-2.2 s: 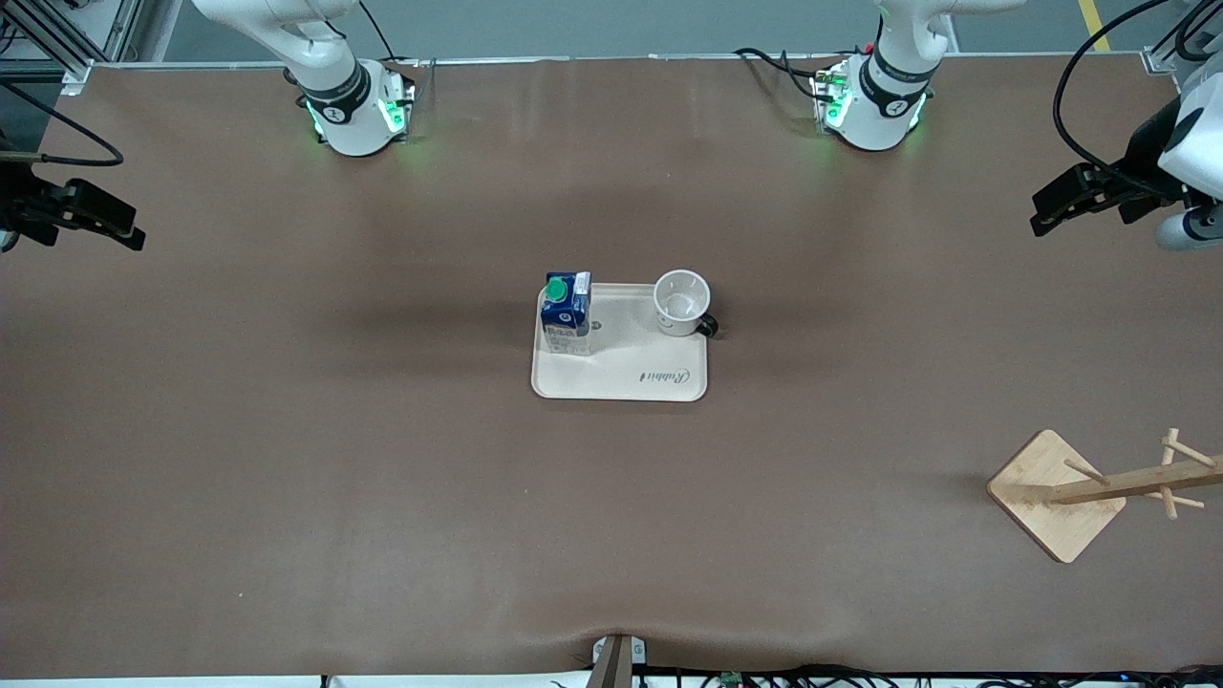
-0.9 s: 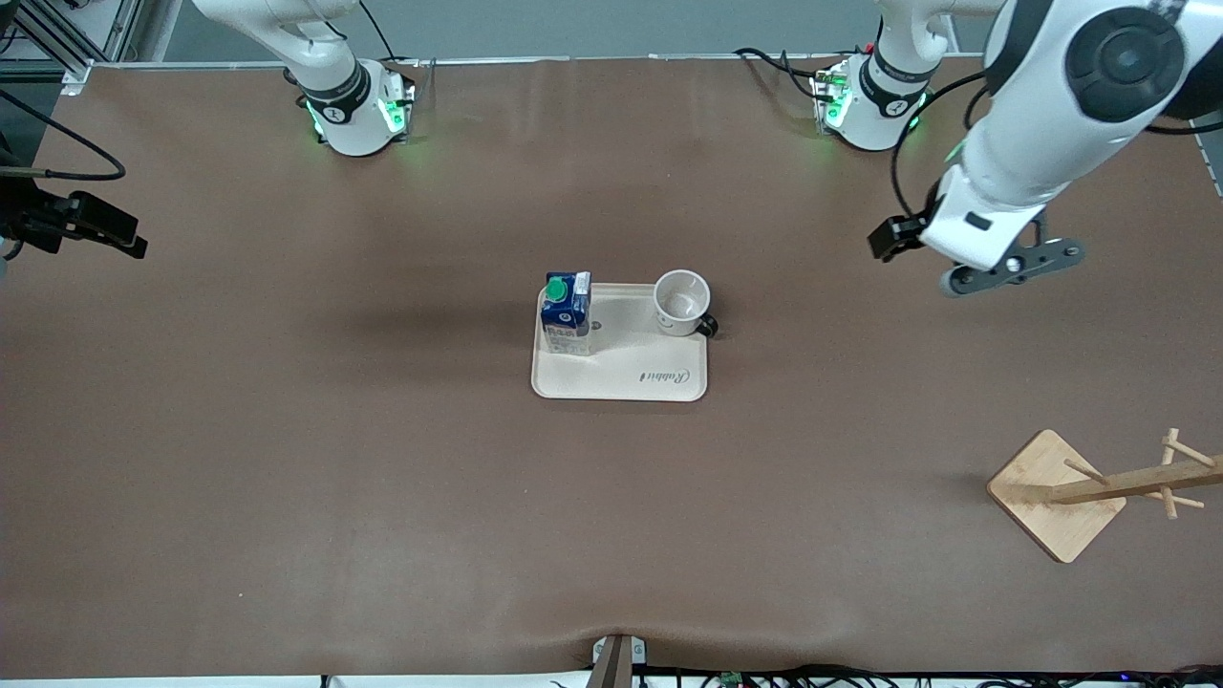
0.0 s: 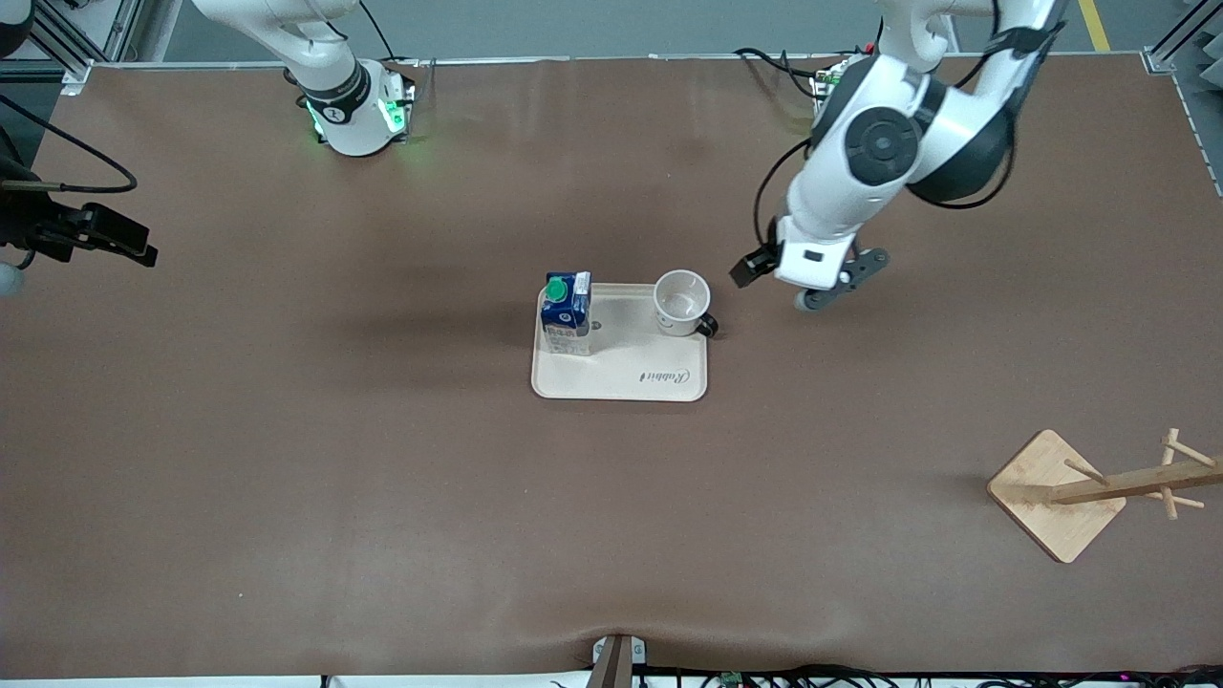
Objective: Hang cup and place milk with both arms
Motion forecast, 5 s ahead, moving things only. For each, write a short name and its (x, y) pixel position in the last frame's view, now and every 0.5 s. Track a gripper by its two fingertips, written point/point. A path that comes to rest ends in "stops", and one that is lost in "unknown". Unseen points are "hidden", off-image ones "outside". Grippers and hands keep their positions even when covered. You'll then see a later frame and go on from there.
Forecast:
white smiley mug: (682, 304) (682, 304) (682, 304) (681, 305) (675, 315) (667, 338) (772, 376) (912, 376) (1019, 365) (1079, 358) (1118, 359)
robot's left gripper: (743, 279)/(790, 250) (681, 290)/(715, 258) (676, 299)/(701, 268) (679, 302)/(696, 280) (682, 299)/(688, 291) (680, 318)/(682, 316) (790, 359)/(792, 356) (934, 361)/(937, 359) (1047, 357)/(1051, 356) (1109, 355)/(1114, 355) (1153, 357)/(1159, 357)
robot's right gripper: (74, 254)/(152, 259) (88, 269)/(165, 273) (103, 305)/(177, 309) (117, 319)/(190, 321) (158, 314)/(224, 315) (225, 303)/(285, 300) (361, 288)/(424, 293) (479, 292)/(540, 299) (530, 296)/(587, 302) (543, 293)/(596, 298) (551, 301)/(586, 305)

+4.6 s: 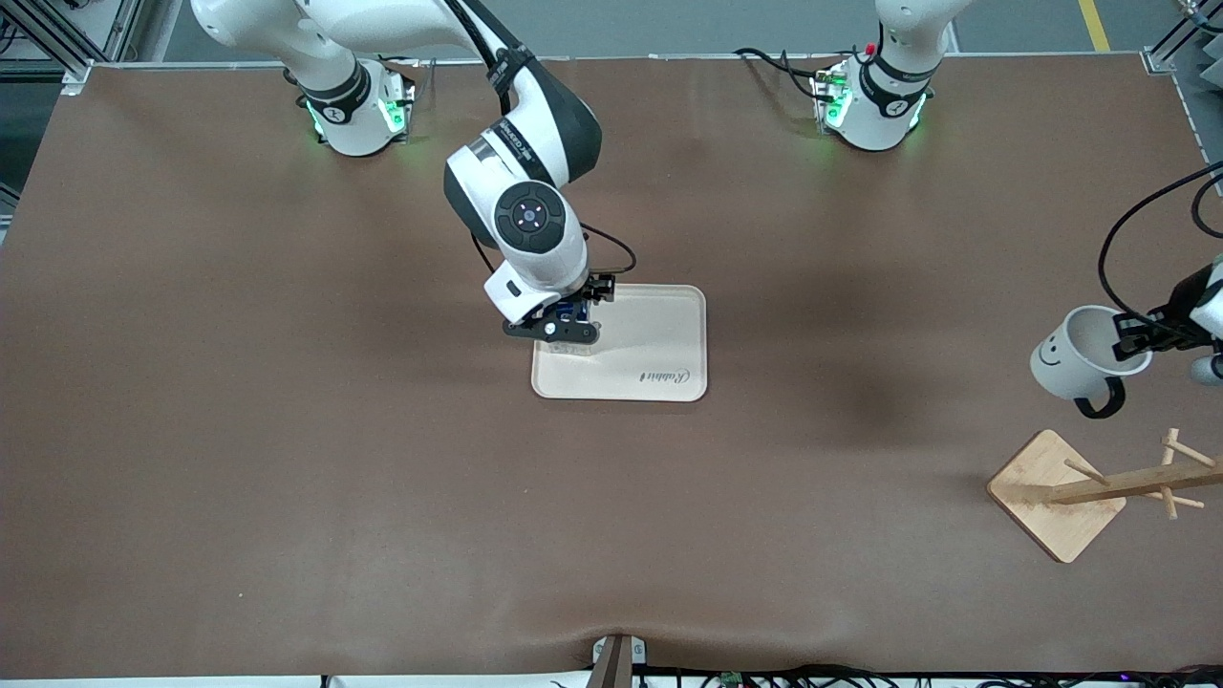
white smiley mug: (1087, 357) (1124, 359) (1135, 373) (1147, 386) (1151, 412) (1149, 446) (1147, 471) (1149, 441) stops
blue and white milk carton: (566, 312) (568, 327) (453, 343) (338, 358) (278, 363) (260, 359) (245, 355) stops
robot's left gripper: (1118, 355)/(1123, 354) (1157, 359)/(1162, 360) (1180, 381)/(1186, 381) (1192, 392)/(1197, 393) (1186, 398)/(1191, 398) (1205, 402)/(1211, 403) (1195, 402)/outside (1168, 377)/outside (1157, 349)/outside (1139, 331)/(1219, 323) (1096, 303)/(1180, 298)
robot's right gripper: (546, 294)/(595, 298) (546, 301)/(581, 304) (442, 314)/(479, 319) (283, 352)/(319, 356) (195, 354)/(229, 357) (189, 350)/(219, 351) (185, 342)/(230, 343) (163, 354)/(216, 354) (169, 367)/(227, 363) (84, 360)/(159, 353) (0, 291)/(88, 285)

